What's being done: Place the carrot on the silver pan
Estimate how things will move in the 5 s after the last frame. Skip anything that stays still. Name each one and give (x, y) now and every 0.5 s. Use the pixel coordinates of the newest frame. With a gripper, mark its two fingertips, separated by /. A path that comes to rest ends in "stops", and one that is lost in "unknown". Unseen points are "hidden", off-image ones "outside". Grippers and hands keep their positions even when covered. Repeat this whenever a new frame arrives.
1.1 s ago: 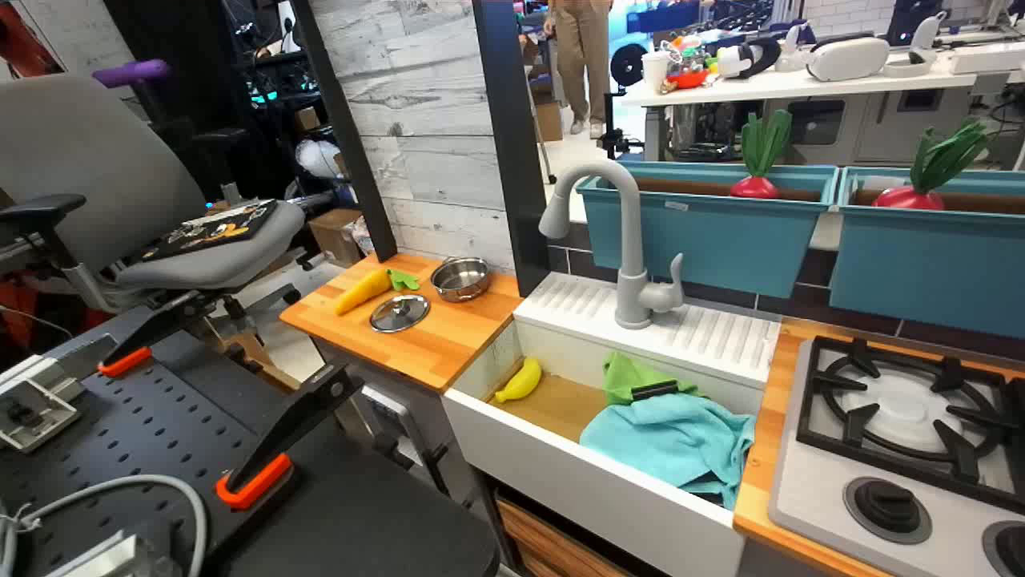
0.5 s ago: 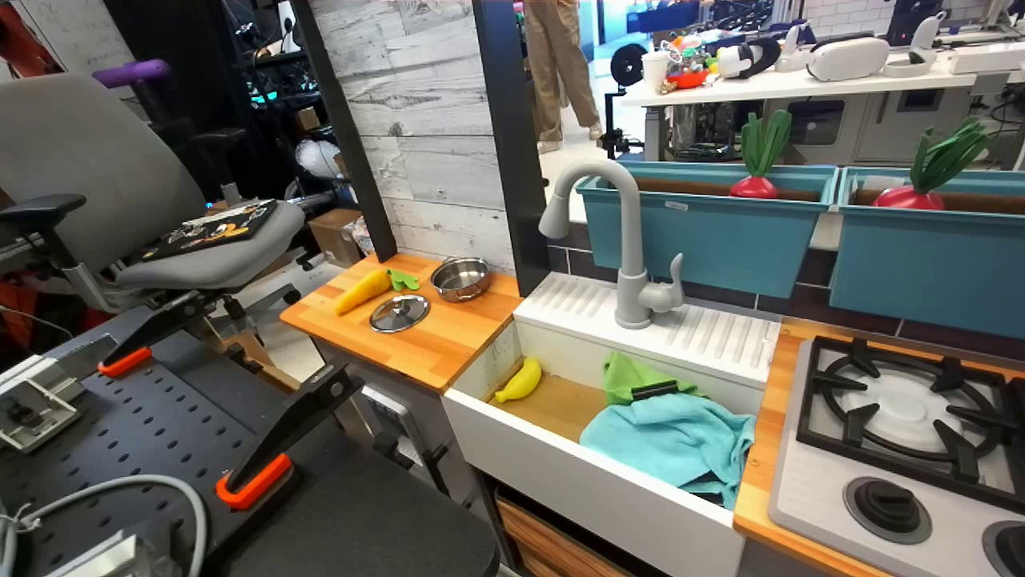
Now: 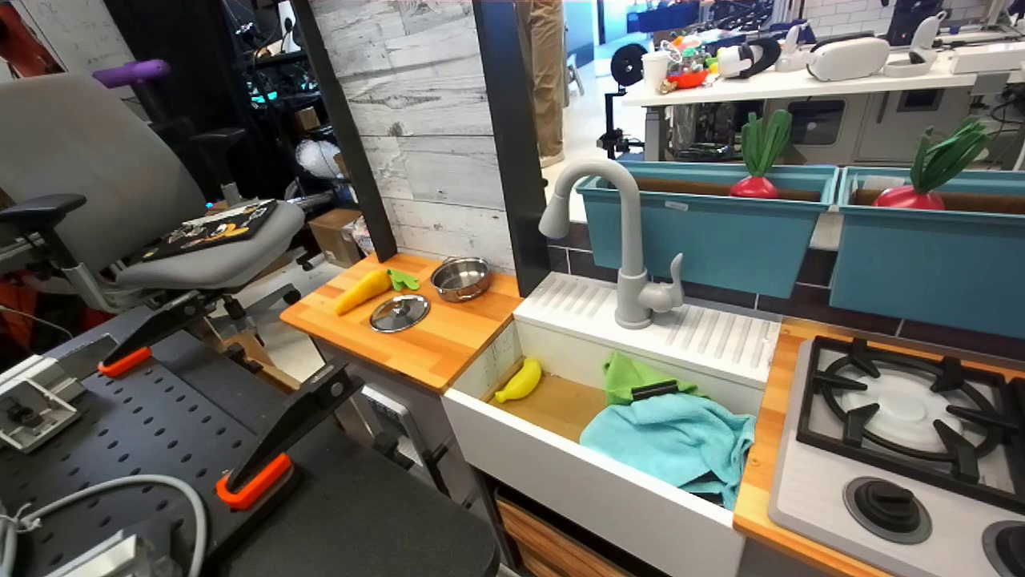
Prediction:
gripper: outside outside (219, 124)/(162, 120) (269, 217)/(221, 202) (293, 252)/(261, 235) (320, 269)/(296, 256) (352, 277)/(331, 266) (366, 281)/(347, 274) (380, 285)/(365, 277) (379, 287)/(374, 284) (370, 286)/(368, 285)

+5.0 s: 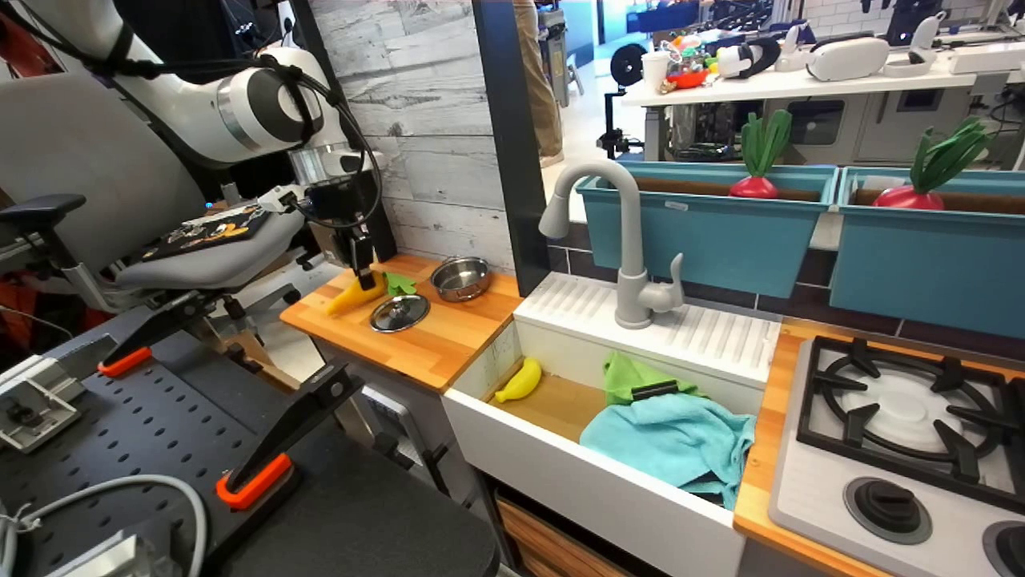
plush carrot with green leaves: (367, 290) (368, 274) (391, 267) (415, 261) (439, 255) (448, 273) stops
gripper: (370, 286)/(368, 285) (370, 270)/(368, 270) (399, 257)/(398, 256) (426, 254)/(425, 252) (437, 253)/(436, 250) (451, 270)/(451, 268) (452, 276)/(453, 265) (446, 275)/(447, 249) (426, 265)/(425, 240) (376, 246)/(365, 233) (332, 214)/(316, 217)

